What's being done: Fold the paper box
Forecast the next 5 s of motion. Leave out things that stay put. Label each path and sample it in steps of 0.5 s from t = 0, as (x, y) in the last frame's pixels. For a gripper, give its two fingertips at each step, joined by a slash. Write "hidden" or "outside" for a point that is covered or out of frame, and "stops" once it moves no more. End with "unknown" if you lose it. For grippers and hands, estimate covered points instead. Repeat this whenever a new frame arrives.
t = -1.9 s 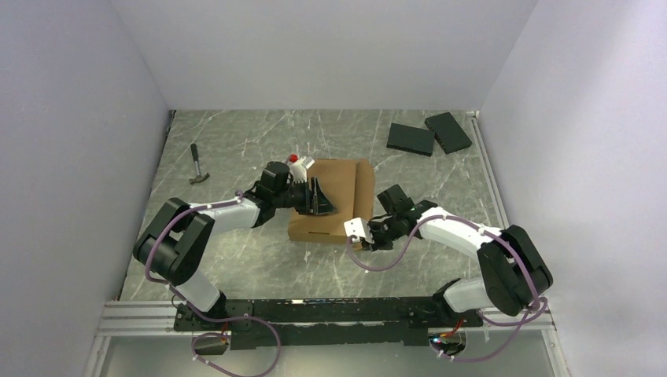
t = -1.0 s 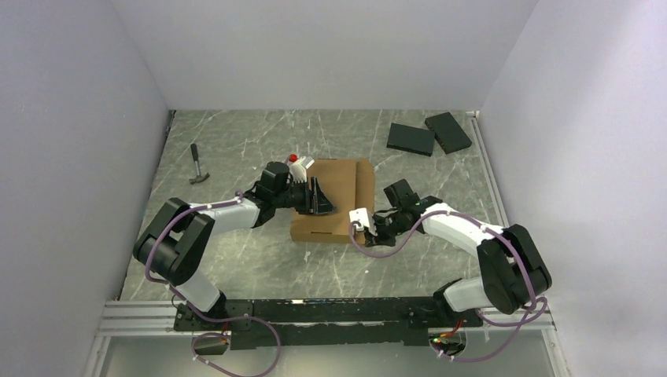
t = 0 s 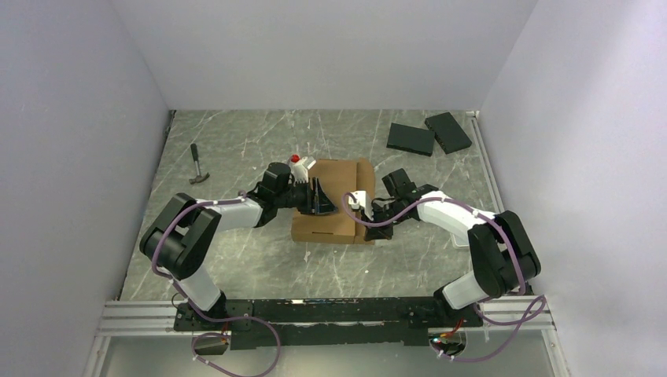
robot's left gripper: (331, 209)/(338, 210) (331, 209)/(338, 209) (332, 209)/(339, 209) (331, 208)/(340, 208) (320, 191)/(333, 193) (295, 223)/(307, 221) (301, 226)/(308, 221) (301, 229)/(306, 225) (302, 243)/(309, 237) (300, 246)/(307, 240) (298, 239)/(305, 233)
robot's right gripper: (365, 239)/(365, 239) (360, 238)/(360, 238) (356, 237)/(356, 237) (362, 231)/(363, 224) (369, 219)/(370, 211) (370, 192)/(374, 182) (360, 168)/(365, 161) (352, 154)/(359, 152) (346, 158)/(351, 156) (350, 171)/(352, 169) (364, 176)/(368, 174)

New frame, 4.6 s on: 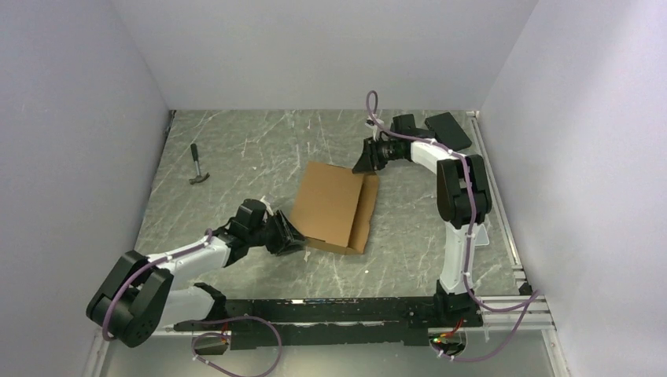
robot's left gripper: (300, 245)/(306, 239) (298, 238)/(305, 232) (291, 229)/(298, 223) (282, 219)/(295, 210) (278, 217)/(293, 208) (284, 219)/(297, 208) (288, 216)/(300, 205) (286, 214)/(300, 205) (293, 185)/(306, 183) (299, 201)/(310, 199) (295, 218)/(311, 211)
robot's right gripper: (352, 172)/(355, 170) (365, 177)/(369, 175) (370, 186)/(376, 184) (373, 189)/(384, 183) (381, 192)/(391, 182) (386, 192)/(396, 182) (383, 192)/(392, 186) (382, 191)/(391, 187) (391, 192)/(401, 191) (376, 175)/(384, 172) (374, 183)/(378, 182)

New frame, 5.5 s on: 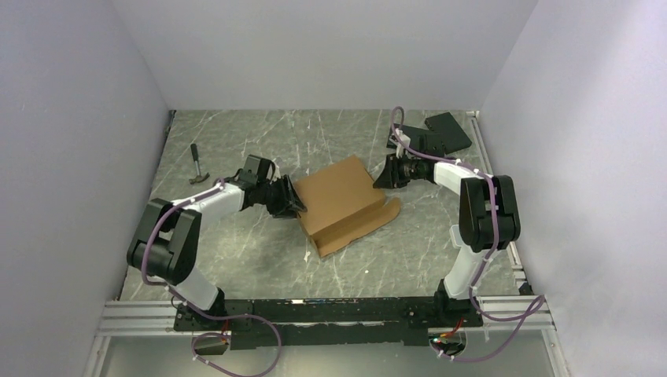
brown cardboard box: (341, 204) (333, 193) (327, 192) stops
robot's left gripper: (297, 214)/(306, 210) (292, 188)/(299, 185) (290, 172)/(297, 170) (291, 179)/(302, 179) (294, 201)/(305, 203) (326, 220)/(334, 229) (336, 237)/(344, 250) (350, 235)/(358, 247) (358, 236)/(366, 248) (356, 232)/(361, 238) (351, 232)/(356, 237)
robot's right gripper: (373, 186)/(376, 185) (370, 194)/(373, 193) (362, 204)/(365, 204) (367, 205)/(372, 204) (372, 200)/(378, 191) (374, 203)/(371, 179) (368, 205)/(361, 184) (365, 206)/(360, 191) stops

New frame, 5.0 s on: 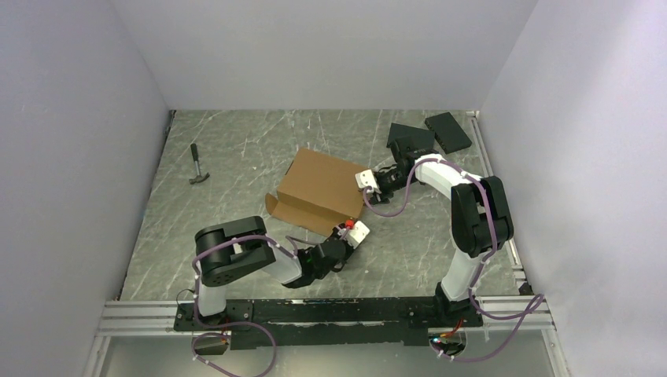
robot's left gripper: (350, 232)/(356, 237) (347, 225)/(354, 230) (348, 228)/(354, 232) (349, 228)/(352, 229) (352, 227)/(353, 228) (349, 228)/(354, 231) (351, 229)/(353, 230) (354, 228)/(354, 228) stops

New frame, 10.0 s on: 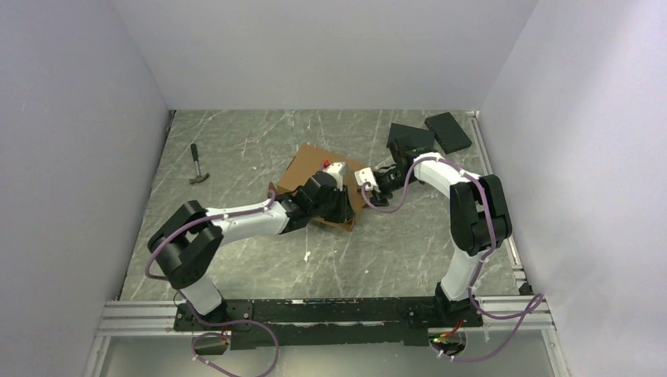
brown cardboard box: (323, 187) (324, 187) (324, 186) (328, 187) (340, 191) (349, 194) stops
robot's left gripper: (351, 214)/(354, 214) (306, 194)/(320, 194) (276, 176)/(292, 173) (284, 174)/(290, 173) (299, 193)/(303, 192) (297, 196)/(305, 194) (279, 213)/(289, 207) (289, 216)/(297, 211) (297, 216)/(302, 213) stops
robot's right gripper: (363, 208)/(357, 193) (369, 212)/(362, 190) (370, 207)/(368, 193) (370, 210)/(369, 198) (369, 206)/(369, 195) (351, 195)/(352, 190) (338, 193)/(340, 189) (348, 210)/(349, 192) (360, 221)/(359, 195) (355, 217)/(356, 194) (342, 212)/(345, 192)

